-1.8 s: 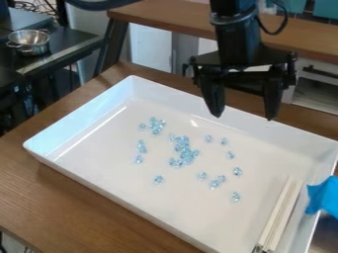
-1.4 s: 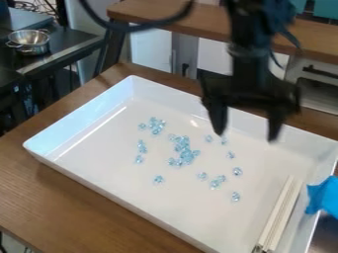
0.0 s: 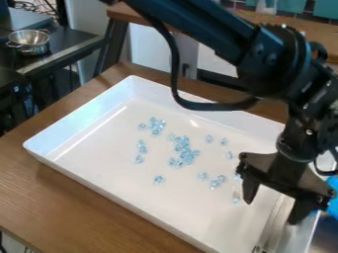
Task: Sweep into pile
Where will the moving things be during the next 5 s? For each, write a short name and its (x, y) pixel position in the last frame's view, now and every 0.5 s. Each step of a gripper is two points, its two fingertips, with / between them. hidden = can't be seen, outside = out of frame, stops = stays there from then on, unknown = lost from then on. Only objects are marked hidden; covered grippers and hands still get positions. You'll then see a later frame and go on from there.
silver metal bar: (278, 216) (270, 212) (242, 202) (193, 174) (142, 159) (110, 146) (99, 140) (127, 135) (184, 145) (227, 156) (219, 156)
small blue beads: (183, 154) (183, 154) (181, 153) (171, 147) (148, 142) (131, 137) (126, 137) stops
black robot gripper: (248, 203)/(292, 223) (255, 213)/(281, 225) (230, 203)/(251, 213) (179, 174)/(197, 184) (129, 158)/(144, 170) (101, 144)/(113, 156) (88, 138)/(102, 150) (117, 132)/(134, 142) (173, 144)/(191, 154) (215, 158)/(234, 168) (209, 157)/(226, 166)

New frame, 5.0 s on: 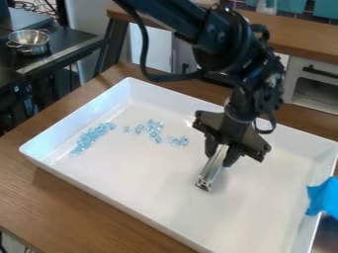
silver metal bar: (219, 156) (226, 137) (245, 144) (252, 158) (240, 159) (200, 146) (168, 131) (141, 118) (129, 111) (141, 113) (152, 116)
small blue beads: (125, 137) (125, 137) (125, 137) (125, 137) (124, 136) (121, 135) (110, 132) (98, 130) (91, 129) stops
black robot gripper: (209, 157)/(226, 166) (215, 137)/(234, 145) (234, 145)/(253, 152) (241, 159)/(260, 167) (229, 161)/(248, 168) (191, 147)/(208, 152) (158, 132)/(176, 136) (131, 118)/(149, 123) (119, 111)/(137, 115) (132, 111)/(149, 115) (144, 112)/(160, 115)

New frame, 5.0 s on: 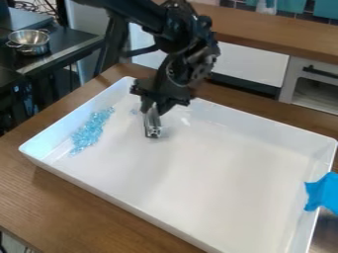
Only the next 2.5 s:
silver metal bar: (152, 116) (144, 117) (130, 123) (133, 122) (153, 128) (223, 154)
black robot gripper: (144, 112)/(160, 115) (136, 114)/(153, 117) (122, 120)/(139, 124) (124, 119)/(142, 123) (143, 125)/(162, 129) (213, 148)/(233, 153)

